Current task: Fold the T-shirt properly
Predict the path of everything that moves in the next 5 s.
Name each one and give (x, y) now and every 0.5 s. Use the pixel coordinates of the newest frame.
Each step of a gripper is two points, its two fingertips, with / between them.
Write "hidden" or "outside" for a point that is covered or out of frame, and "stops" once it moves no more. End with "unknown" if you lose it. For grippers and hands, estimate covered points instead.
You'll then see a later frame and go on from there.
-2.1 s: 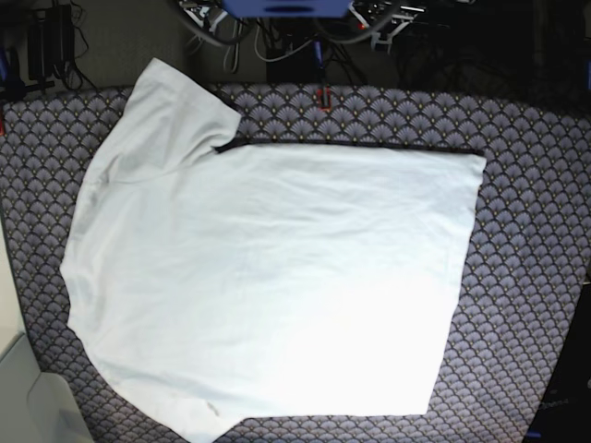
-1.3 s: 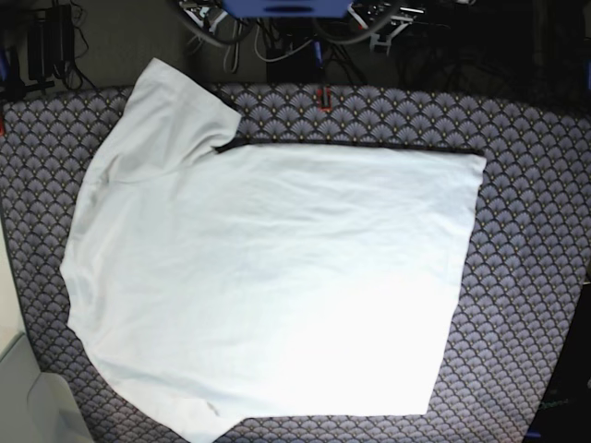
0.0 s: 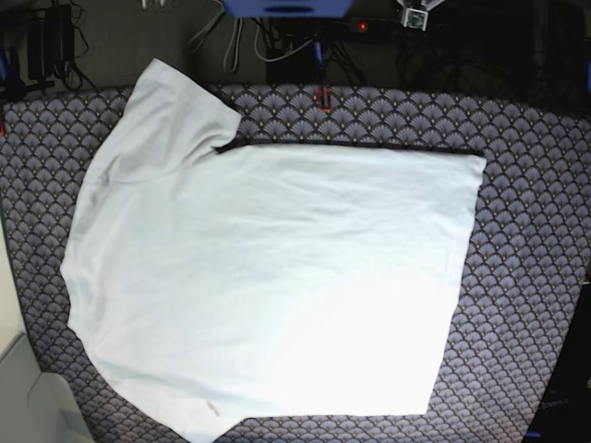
robot's left gripper: (397, 13)/(397, 13) (405, 50)/(405, 50) (450, 106)/(421, 103) (467, 119)/(437, 117) (483, 126)/(453, 126) (484, 134)/(454, 134) (485, 145)/(455, 145) (522, 150)/(489, 158) (505, 165)/(476, 178) (478, 169)/(448, 180) (466, 174)/(464, 175)
robot's right gripper: outside (133, 36)/(132, 36) (140, 106)/(115, 110) (159, 127)/(133, 130) (140, 110)/(116, 111) (158, 99)/(134, 100) (146, 100)/(141, 100) (145, 104)/(143, 104) (146, 104)/(143, 104) (146, 104)/(143, 104) (163, 107)/(161, 108)

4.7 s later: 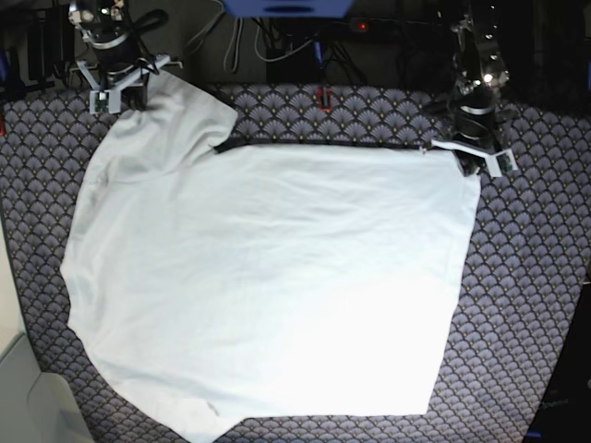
white T-shirt: (257, 269) (258, 274) (259, 291) (259, 313) (259, 319) (259, 321) (259, 325) (259, 329) stops
robot's left gripper: (469, 171)/(460, 175) (472, 189)/(470, 190) (470, 210)/(468, 210) (482, 261)/(479, 261) (471, 270)/(469, 270) (471, 274)/(469, 274) (462, 296)/(460, 297) (470, 314)/(468, 315) (484, 317)/(457, 328) (487, 287)/(455, 299) (478, 257)/(448, 268)
robot's right gripper: (146, 104)/(144, 104) (156, 134)/(154, 135) (135, 194)/(133, 194) (115, 272)/(113, 273) (115, 293)/(113, 293) (118, 302)/(116, 302) (111, 310)/(109, 310) (113, 328)/(111, 328) (111, 324)/(106, 325) (100, 311)/(74, 315) (110, 267)/(85, 273)

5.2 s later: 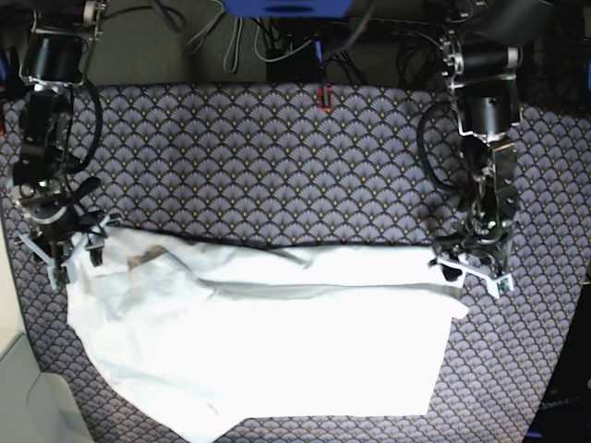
white T-shirt: (260, 330) (260, 330) (258, 329) (256, 318) (257, 296) (261, 256) (266, 228) (267, 225) (268, 219) (268, 214) (269, 211)
robot's left gripper: (475, 263)/(446, 275) (449, 277)/(442, 280) (445, 280)/(442, 281) (453, 272)/(450, 273) (463, 252)/(459, 252) (481, 201)/(478, 201) (496, 161)/(492, 161) (499, 173)/(496, 173) (496, 155)/(492, 156) (492, 147)/(485, 146) (498, 134)/(471, 127)
robot's right gripper: (101, 262)/(76, 266) (84, 262)/(59, 266) (92, 226)/(69, 229) (85, 229)/(83, 229) (84, 200)/(82, 201) (76, 142)/(74, 143) (73, 117)/(71, 118) (63, 122)/(60, 123) (70, 105)/(67, 106) (79, 87)/(66, 94) (59, 102)/(39, 112)

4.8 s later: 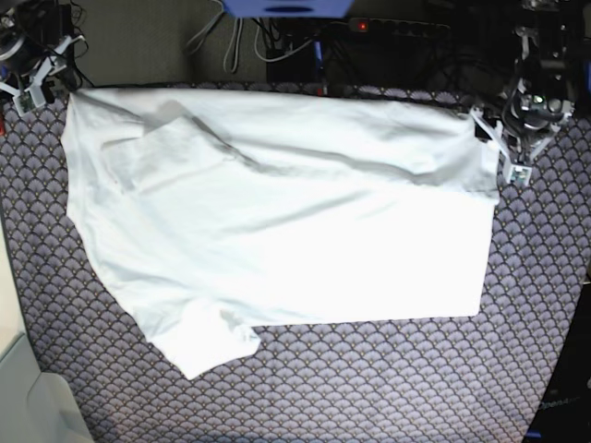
robot's left gripper: (502, 139)/(477, 133) (527, 142)/(501, 138) (557, 192)/(530, 191) (530, 262)/(506, 269) (485, 304)/(461, 308) (475, 301)/(452, 307) (489, 303)/(466, 310) (482, 295)/(459, 302) (470, 298)/(447, 302) (459, 300)/(456, 300) (459, 299)/(456, 300)
robot's right gripper: (75, 88)/(56, 98) (65, 113)/(45, 124) (39, 159)/(18, 168) (85, 269)/(65, 279) (125, 294)/(107, 304) (127, 293)/(109, 301) (127, 292)/(109, 301) (126, 284)/(108, 293) (125, 293)/(107, 302) (137, 297)/(120, 303) (124, 300)/(106, 305)

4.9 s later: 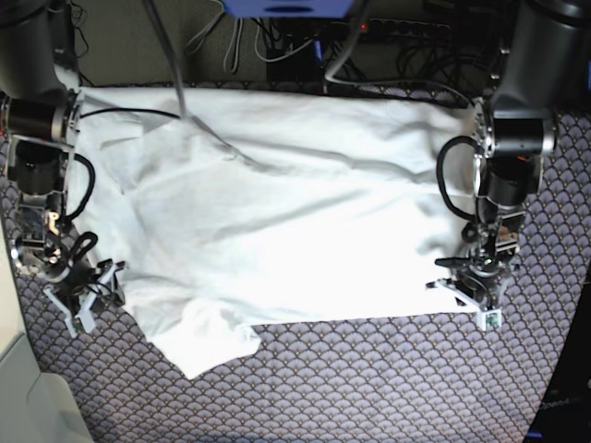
white T-shirt: (270, 209) (270, 209) (270, 209) (270, 211) (270, 208) (271, 205) (276, 190) (276, 176) (272, 169) (268, 164) (268, 164)
robot's left gripper: (459, 299)/(456, 300) (462, 298)/(459, 299) (462, 297)/(459, 298) (460, 298)/(457, 298) (474, 309)/(471, 310) (477, 301)/(474, 302) (488, 272)/(485, 272) (491, 242)/(488, 243) (488, 223)/(485, 224) (493, 196)/(490, 197) (497, 193)/(465, 193)
robot's right gripper: (124, 301)/(106, 307) (126, 284)/(108, 288) (128, 283)/(126, 284) (117, 305)/(115, 306) (106, 294)/(104, 294) (95, 277)/(93, 277) (89, 246)/(87, 247) (94, 203)/(92, 204) (92, 176)/(90, 177) (92, 165)/(90, 166) (101, 147)/(82, 157)

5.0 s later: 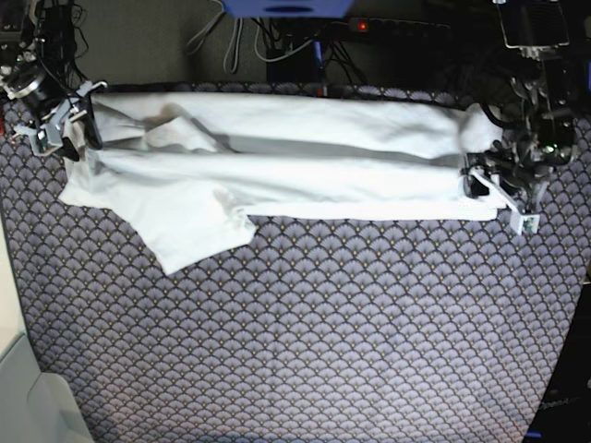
white T-shirt: (268, 164) (268, 164) (268, 164) (268, 164) (269, 165) (270, 165) (274, 162) (279, 158) stops
robot's left gripper: (497, 193)/(465, 193) (516, 205)/(481, 204) (509, 186)/(474, 185) (510, 182)/(475, 181) (510, 183)/(475, 182) (507, 182)/(472, 182) (508, 187)/(474, 188) (508, 189)/(474, 190) (495, 182)/(460, 181) stops
robot's right gripper: (101, 147)/(82, 157) (73, 176)/(52, 187) (132, 242)/(112, 256) (167, 252)/(150, 265) (177, 247)/(165, 256) (153, 263)/(152, 264) (123, 204)/(121, 205) (130, 153)/(129, 154) (135, 134)/(123, 143) (84, 155)/(66, 165) (126, 170)/(106, 182)

